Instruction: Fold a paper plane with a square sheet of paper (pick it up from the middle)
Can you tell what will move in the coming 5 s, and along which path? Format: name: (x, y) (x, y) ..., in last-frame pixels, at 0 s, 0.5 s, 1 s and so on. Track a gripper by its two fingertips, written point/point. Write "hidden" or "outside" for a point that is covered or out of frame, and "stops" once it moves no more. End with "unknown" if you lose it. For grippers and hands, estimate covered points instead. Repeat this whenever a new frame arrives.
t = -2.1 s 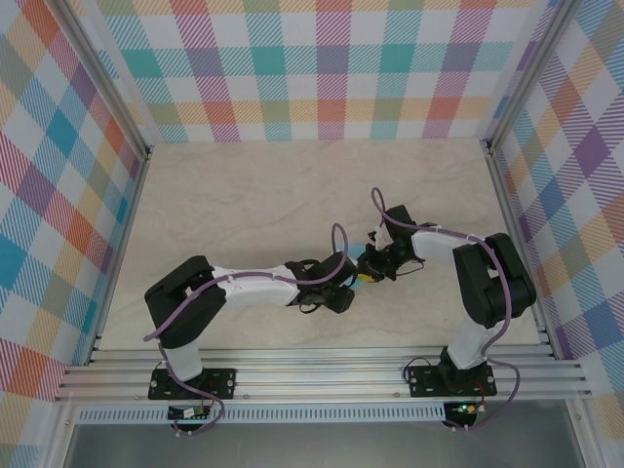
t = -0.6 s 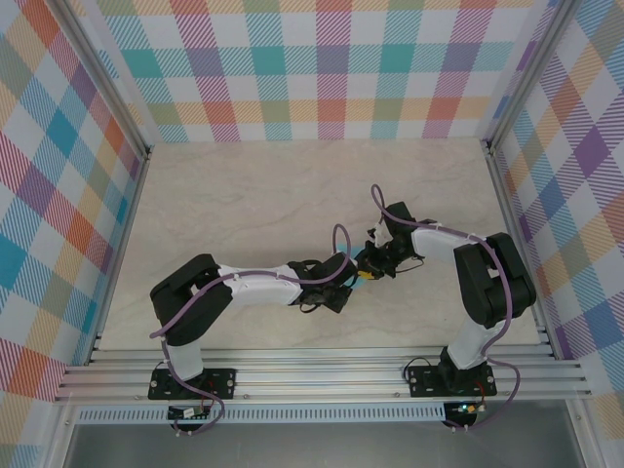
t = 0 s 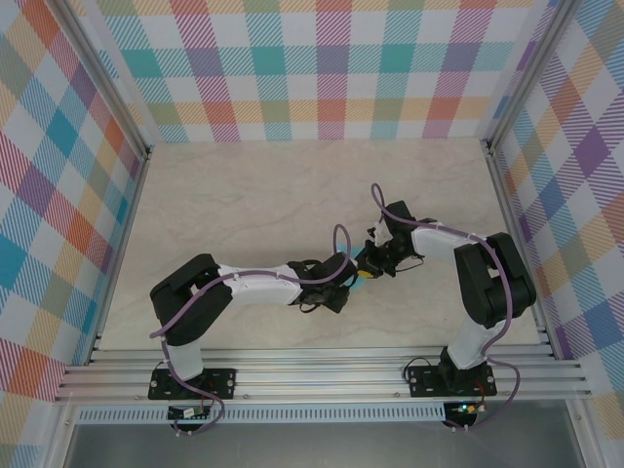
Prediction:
robot's left gripper: (336, 293)/(341, 296) (335, 293)/(339, 295) (334, 294)/(334, 294) (331, 291)/(331, 291) (331, 289)/(331, 289) (329, 289)/(332, 289) (328, 293)/(329, 293) (327, 294)/(327, 294) (328, 295)/(328, 295) (327, 295)/(328, 295) (322, 296)/(326, 296)
robot's right gripper: (353, 272)/(354, 273) (353, 272)/(354, 273) (352, 267)/(361, 272) (353, 263)/(357, 265) (339, 270)/(343, 272) (336, 268)/(340, 269) (337, 268)/(340, 270) (336, 269)/(340, 271) (332, 269)/(336, 271) stops

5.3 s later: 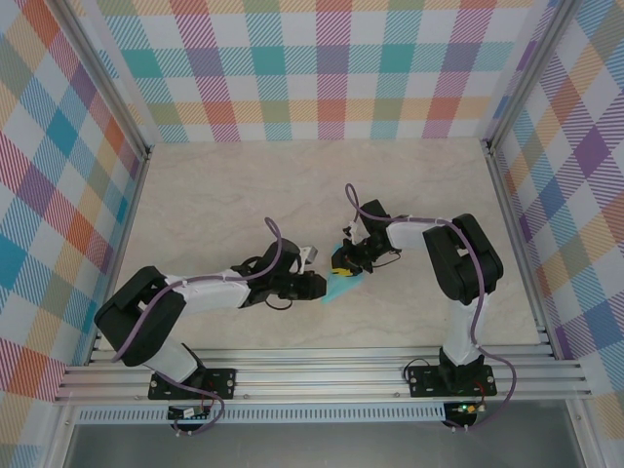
robot's left gripper: (322, 289)/(326, 289) (332, 291)/(335, 291) (327, 298)/(330, 298) (318, 304)/(321, 303) (326, 287)/(329, 287) (329, 285)/(332, 285) (330, 288)/(332, 288) (329, 292)/(331, 292) stops
robot's right gripper: (331, 270)/(334, 272) (332, 270)/(334, 272) (332, 270)/(335, 272) (332, 270)/(335, 272) (331, 270)/(335, 272) (331, 270)/(335, 272) (331, 270)/(335, 272) (331, 270)/(335, 272) (338, 260)/(343, 262) (338, 267)/(341, 269) (335, 275)/(339, 276)

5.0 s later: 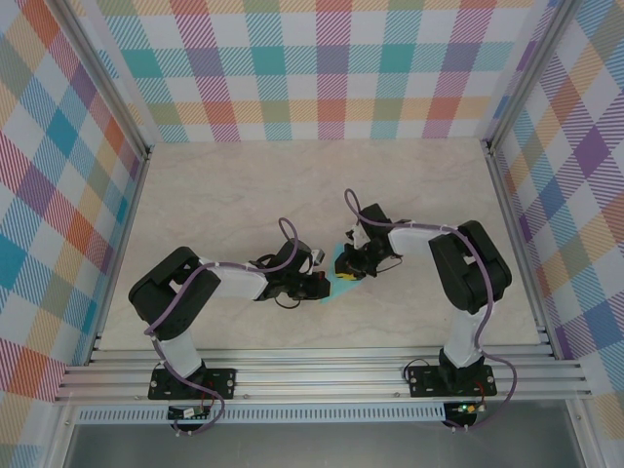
robot's right gripper: (335, 275)/(339, 276) (338, 270)/(342, 272) (344, 261)/(347, 263) (354, 247)/(358, 250) (366, 238)/(370, 241) (363, 254)/(373, 261) (354, 268)/(364, 275) (351, 269)/(361, 277) (350, 268)/(359, 276) (345, 266)/(353, 274) (341, 268)/(348, 273)

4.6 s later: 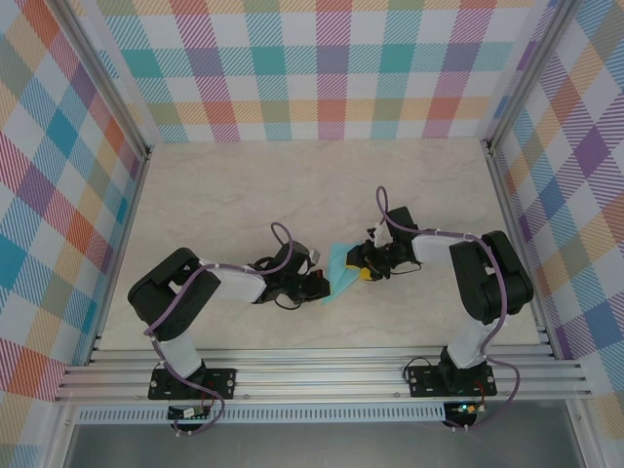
turquoise folded paper: (342, 270) (342, 270) (342, 269) (344, 266) (356, 258) (375, 275) (344, 287) (334, 284) (336, 281) (339, 278) (341, 278)
robot's left gripper: (330, 292)/(330, 292) (331, 293)/(331, 293) (331, 294)/(331, 294) (327, 291)/(331, 289) (307, 281)/(315, 279) (273, 275)/(282, 273) (263, 278)/(273, 275) (282, 290)/(292, 288) (298, 291)/(308, 289) (308, 292)/(321, 289) (313, 292)/(330, 287)
robot's right gripper: (344, 266)/(353, 273) (339, 268)/(346, 273) (338, 269)/(341, 271) (342, 267)/(343, 268) (357, 257)/(357, 257) (375, 264)/(377, 263) (322, 289)/(341, 283) (345, 286)/(351, 286) (342, 294)/(344, 294) (354, 287)/(355, 288) (356, 289)/(357, 290)

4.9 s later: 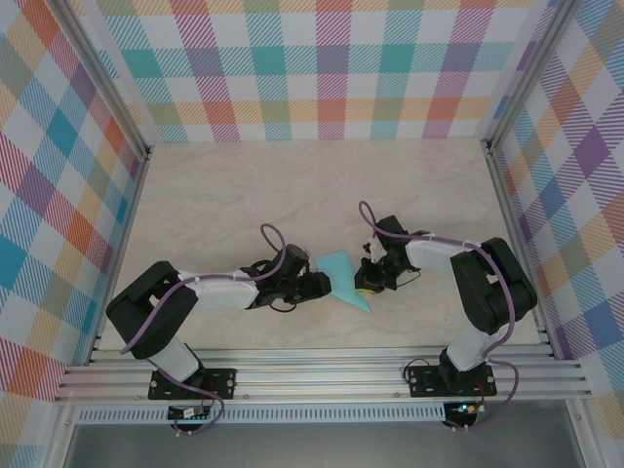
robot's left gripper: (312, 293)/(329, 288) (315, 292)/(329, 287) (314, 291)/(328, 286) (319, 284)/(333, 278) (323, 288)/(336, 281) (331, 284)/(342, 279) (334, 285)/(344, 279) (335, 284)/(343, 280) (338, 281)/(345, 277) (341, 279)/(343, 278) (343, 275)/(343, 275)
robot's right gripper: (356, 289)/(358, 289) (355, 289)/(357, 289) (356, 289)/(358, 289) (356, 288)/(358, 289) (357, 288)/(359, 288) (358, 288)/(360, 289) (359, 287)/(361, 288) (359, 288)/(361, 288) (359, 288)/(361, 288) (358, 287)/(361, 288) (362, 282)/(373, 284)

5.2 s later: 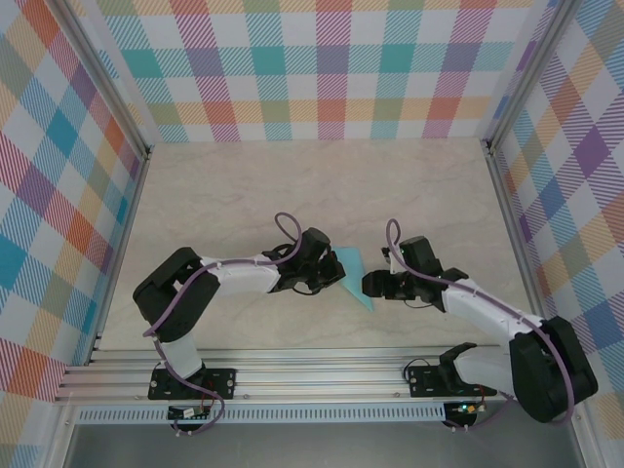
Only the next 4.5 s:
robot's left gripper: (343, 275)/(343, 275) (344, 275)/(344, 275) (344, 275)/(344, 275) (344, 276)/(344, 276) (338, 278)/(342, 277) (315, 268)/(331, 260) (313, 274)/(331, 264) (317, 274)/(335, 263) (316, 272)/(332, 262) (324, 274)/(334, 268)
robot's right gripper: (362, 287)/(376, 287) (352, 294)/(364, 286) (348, 296)/(361, 286) (349, 293)/(356, 287) (349, 289)/(351, 287) (346, 289)/(347, 289) (342, 287)/(343, 286) (344, 288)/(345, 288) (347, 283)/(348, 283) (349, 287)/(351, 287)

